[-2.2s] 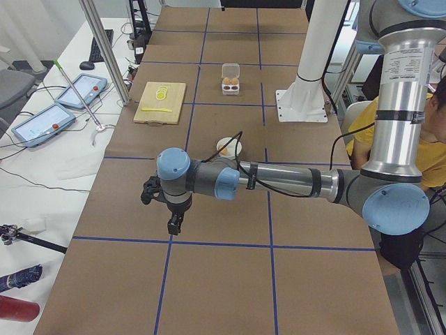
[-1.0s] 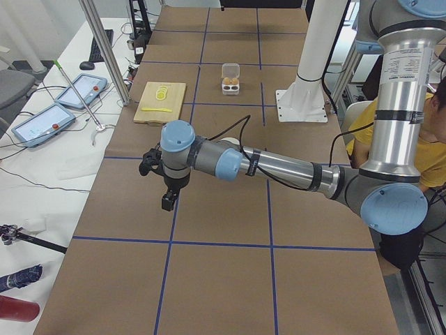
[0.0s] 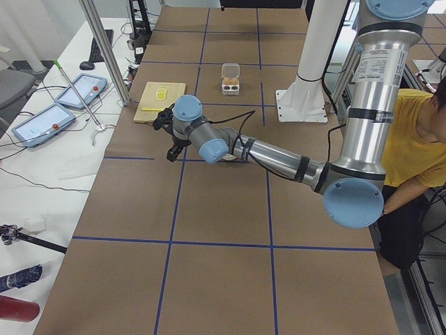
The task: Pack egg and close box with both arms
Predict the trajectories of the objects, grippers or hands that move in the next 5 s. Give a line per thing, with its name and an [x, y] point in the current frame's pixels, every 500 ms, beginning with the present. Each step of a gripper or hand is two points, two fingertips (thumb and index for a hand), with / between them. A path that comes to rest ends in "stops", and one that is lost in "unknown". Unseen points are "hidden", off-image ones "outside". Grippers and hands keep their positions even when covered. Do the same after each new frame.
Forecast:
robot's left gripper: [176, 157]/[189, 141] [187, 145]/[200, 132] [198, 139]/[212, 129] [199, 140]/[215, 134] [199, 142]/[216, 140] [204, 144]/[220, 143] [212, 146]/[227, 145] [215, 148]/[230, 147] [217, 148]/[231, 148] stops

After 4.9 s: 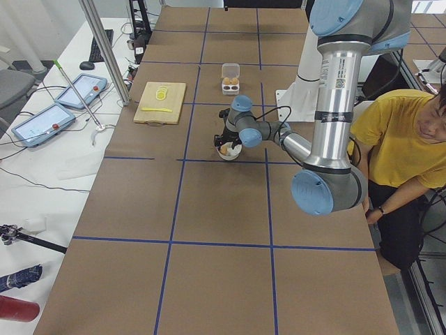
brown egg: [223, 149] [224, 150] [225, 150] [224, 146] [217, 133] [216, 113] [219, 90] [223, 86] [227, 81] [230, 79] [232, 82]
hand on the right: [367, 214]/[365, 221] [367, 213]/[365, 220] [367, 213]/[365, 219] [368, 213]/[366, 220] [370, 214]/[368, 221] [378, 206]/[375, 213] [387, 194]/[382, 199] [385, 195]/[381, 201] [383, 196]/[379, 202] [378, 200]/[374, 207] [370, 208]/[367, 214]
robot's left gripper: [219, 149]/[231, 148] [219, 150]/[232, 149] [220, 150]/[231, 150] [220, 149]/[228, 148] [211, 135]/[219, 134] [206, 111]/[214, 110] [215, 94]/[222, 92] [226, 90]/[233, 87] [234, 85]/[240, 82] [230, 81]/[237, 79] [230, 81]/[237, 79]

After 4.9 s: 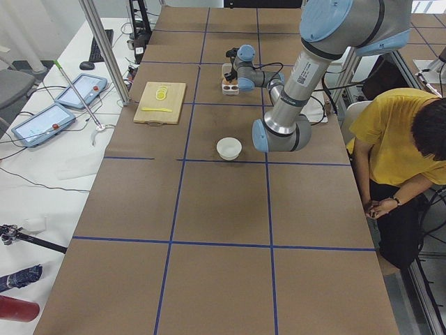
hand on the right: [371, 207]/[367, 214] [369, 209]/[366, 215] [368, 210]/[366, 216] [368, 209]/[365, 215] [367, 208]/[365, 214] [367, 208]/[365, 214] [371, 211]/[369, 218] [375, 215]/[374, 223] outside outside outside
robot's left gripper: [230, 81]/[237, 79] [229, 81]/[236, 79] [227, 82]/[237, 79] [223, 81]/[236, 77] [206, 86]/[219, 83] [172, 116]/[187, 111] [154, 155]/[167, 141] [173, 184]/[180, 165] [176, 200]/[183, 180] [179, 205]/[186, 185] [181, 209]/[188, 188]
robot's right gripper: [232, 9]/[232, 5] [232, 8]/[232, 5] [231, 7]/[232, 4] [231, 7]/[232, 4] [230, 6]/[231, 2] [228, 4]/[228, 1] [226, 10]/[225, 6] [218, 24]/[218, 20] [215, 41]/[216, 37] [223, 56]/[223, 55] [231, 69]/[231, 69]

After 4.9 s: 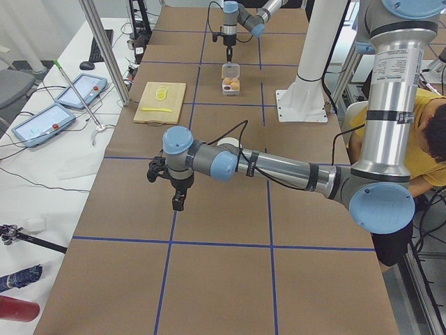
robot's left gripper: [181, 208]/[188, 188] [181, 210]/[188, 189] [181, 209]/[188, 188] [180, 209]/[187, 188] [184, 220]/[189, 199] [181, 221]/[187, 200] [181, 222]/[186, 201] [186, 232]/[190, 210] [188, 238]/[192, 215] stops
robot's right gripper: [228, 66]/[228, 66] [236, 72]/[236, 72] [223, 58]/[223, 58] [214, 43]/[215, 40] [208, 30]/[208, 25] [209, 21]/[208, 16] [208, 13]/[207, 8] [206, 11]/[205, 6] [210, 11]/[210, 5] [215, 11]/[214, 5] [216, 10]/[215, 5]

